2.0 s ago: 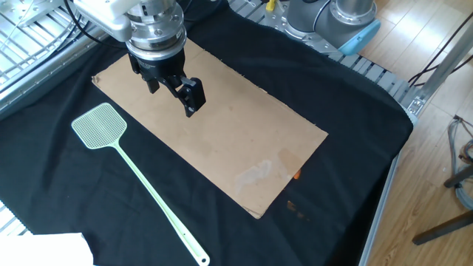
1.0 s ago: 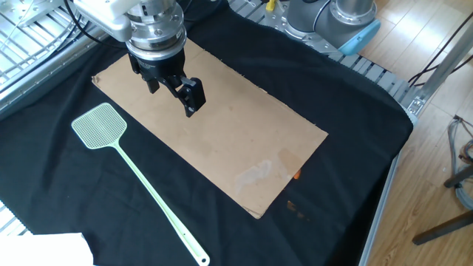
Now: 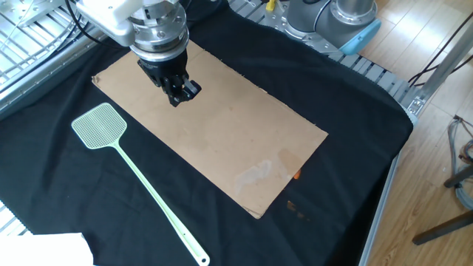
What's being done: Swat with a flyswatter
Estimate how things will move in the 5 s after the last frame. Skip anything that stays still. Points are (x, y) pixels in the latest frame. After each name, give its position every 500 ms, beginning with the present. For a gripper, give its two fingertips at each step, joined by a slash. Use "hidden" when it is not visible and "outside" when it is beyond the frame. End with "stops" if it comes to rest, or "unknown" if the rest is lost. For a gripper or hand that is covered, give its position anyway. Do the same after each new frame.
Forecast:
gripper: (177, 101)/(176, 100) (181, 115)/(180, 114) (185, 139)/(184, 139) (184, 158)/(183, 157) (187, 162)/(186, 162) (189, 161)/(188, 161) (194, 161)/(185, 154) (190, 174)/(174, 165) (186, 186)/(165, 184) (187, 189)/(167, 192) (177, 189)/(156, 194)

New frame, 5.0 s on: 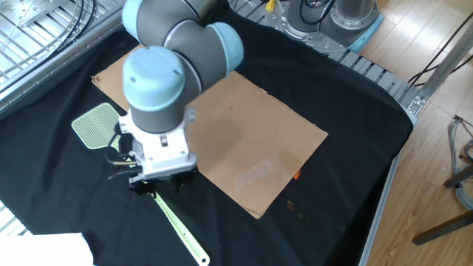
light green flyswatter: (141, 178) (141, 178) (141, 178) (141, 178) (141, 178) (141, 178) (143, 176) (145, 174) (139, 180) (132, 185) (138, 166)
gripper: (178, 189)/(157, 194) (173, 184)/(155, 188) (173, 184)/(149, 190) (173, 196)/(149, 204) (173, 201)/(150, 211) (173, 202)/(153, 211) (167, 208)/(162, 210) (160, 206)/(159, 206) (153, 207)/(152, 207) (148, 214)/(147, 214) (142, 209)/(141, 209)

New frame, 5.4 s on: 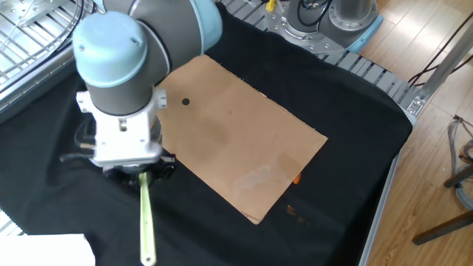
light green flyswatter: (143, 151) (154, 146) (167, 146) (166, 146) (163, 149) (157, 162) (149, 180) (148, 196) (147, 194) (147, 188) (151, 161)
gripper: (146, 186)/(145, 186) (152, 171)/(152, 171) (155, 174)/(155, 174) (154, 174)/(153, 174) (151, 177)/(151, 177) (147, 189)/(147, 189) (143, 208)/(143, 208) (138, 231)/(137, 231) (139, 225)/(139, 225) (139, 210)/(139, 210) (142, 188)/(141, 188)

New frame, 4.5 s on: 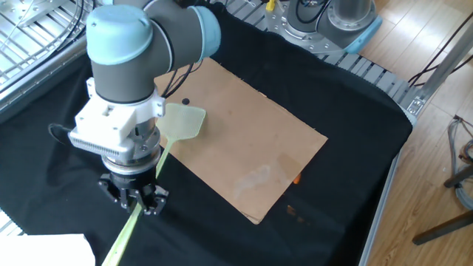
light green flyswatter: (147, 188) (151, 161) (153, 165) (155, 168) (154, 173) (155, 169) (164, 156) (176, 148) (187, 148) (192, 152) (195, 156)
gripper: (139, 215)/(139, 214) (141, 191)/(140, 191) (146, 180)/(145, 180) (147, 193)/(146, 193) (143, 206)/(142, 206) (143, 203)/(143, 202) (146, 187)/(145, 187) (157, 179)/(157, 179) (163, 178)/(163, 178) (167, 180)/(167, 180) (177, 191)/(166, 180)

